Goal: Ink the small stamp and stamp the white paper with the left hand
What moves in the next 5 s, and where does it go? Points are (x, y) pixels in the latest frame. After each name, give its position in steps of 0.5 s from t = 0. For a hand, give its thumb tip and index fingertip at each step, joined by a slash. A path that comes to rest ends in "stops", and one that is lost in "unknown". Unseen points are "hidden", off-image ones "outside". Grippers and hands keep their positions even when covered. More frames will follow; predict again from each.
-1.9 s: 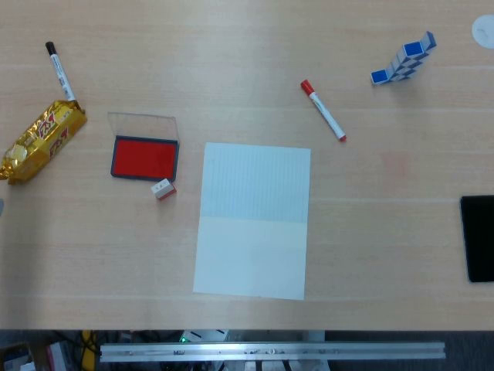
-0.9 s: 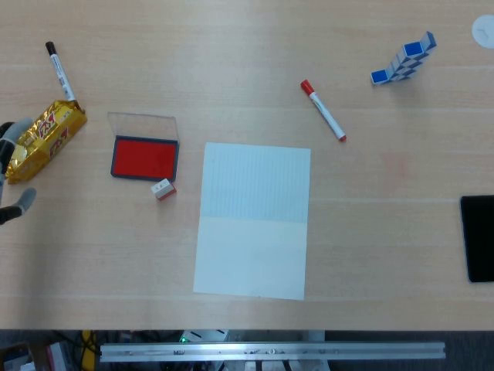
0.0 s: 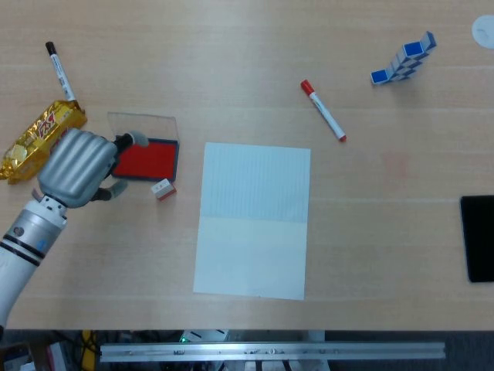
small white and red stamp: (164, 189) (164, 189) (164, 189) (164, 189) (163, 191) (157, 198) (154, 201) (155, 203) (155, 209) stops
left five-fingered robot hand: (124, 183)/(145, 143) (157, 189)/(181, 152) (157, 196)/(181, 163) (152, 200)/(173, 173) (150, 204)/(171, 181) (146, 211)/(167, 189) (141, 210)/(161, 188) (138, 211)/(157, 189) (138, 221)/(157, 202) (145, 218)/(163, 197) (150, 217)/(166, 199)

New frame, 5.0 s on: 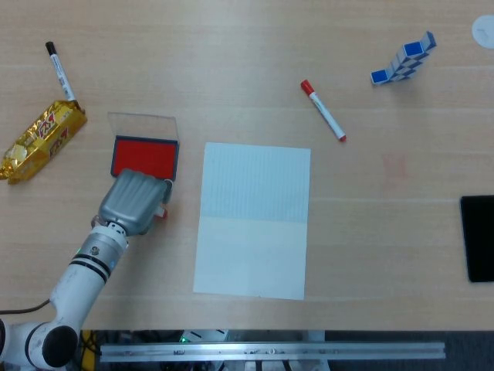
small white and red stamp: (155, 210) (155, 210) (155, 210) (155, 210) (156, 211) (156, 213) (160, 214) (164, 214) (167, 214) (161, 196) hidden
left five-fingered robot hand: (150, 217)/(166, 199) (150, 217)/(164, 199) (150, 217)/(163, 199) (150, 217)/(162, 201) (150, 218)/(161, 203) (151, 218)/(162, 205) (153, 218)/(164, 207) (155, 217)/(166, 207) (157, 216)/(168, 206) (151, 198)/(163, 188) (147, 174)/(160, 165)

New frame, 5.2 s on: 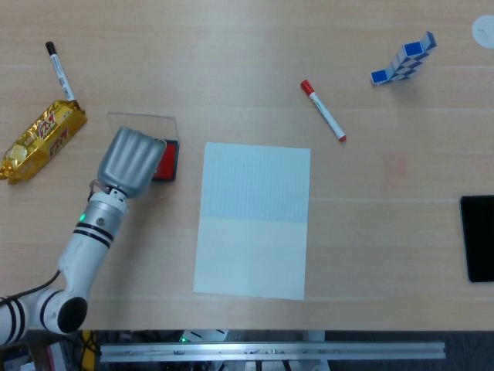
left five-fingered robot hand: (147, 165)/(160, 157) (154, 160)/(167, 155) (157, 161)/(171, 156) (161, 160)/(175, 156) (164, 159)/(178, 156) (165, 158)/(180, 155) (183, 169)/(198, 166) (212, 188)/(228, 184) (212, 197)/(228, 194) stops

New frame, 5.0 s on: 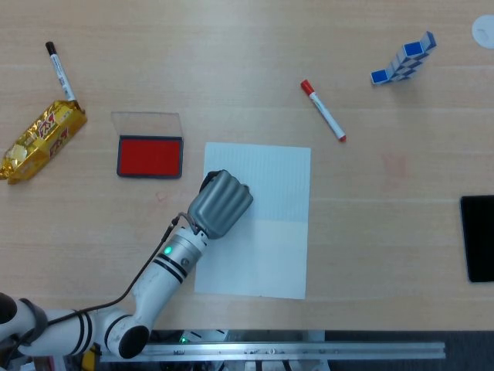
left five-fingered robot hand: (213, 200)/(228, 198) (215, 199)/(230, 196) (213, 199)/(229, 196) (211, 190)/(227, 187) (210, 180)/(225, 177) (214, 177)/(229, 173) (215, 176)/(231, 173) (216, 177)/(232, 174) (215, 175)/(231, 172) (210, 168)/(226, 163) (173, 189)/(189, 182)

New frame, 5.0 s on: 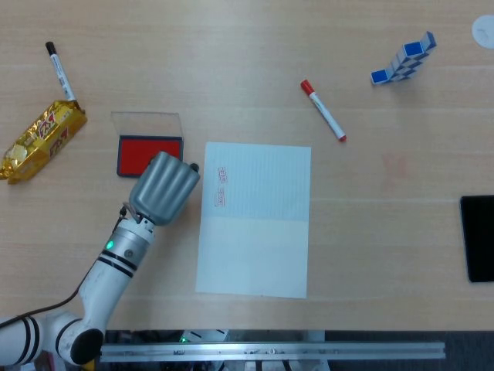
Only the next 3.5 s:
left five-fingered robot hand: (173, 189)/(189, 182) (169, 195)/(186, 190) (167, 194)/(184, 188) (162, 190)/(179, 184) (162, 193)/(181, 186) (160, 196)/(188, 182) (140, 182)/(157, 143) (61, 171)/(68, 134)

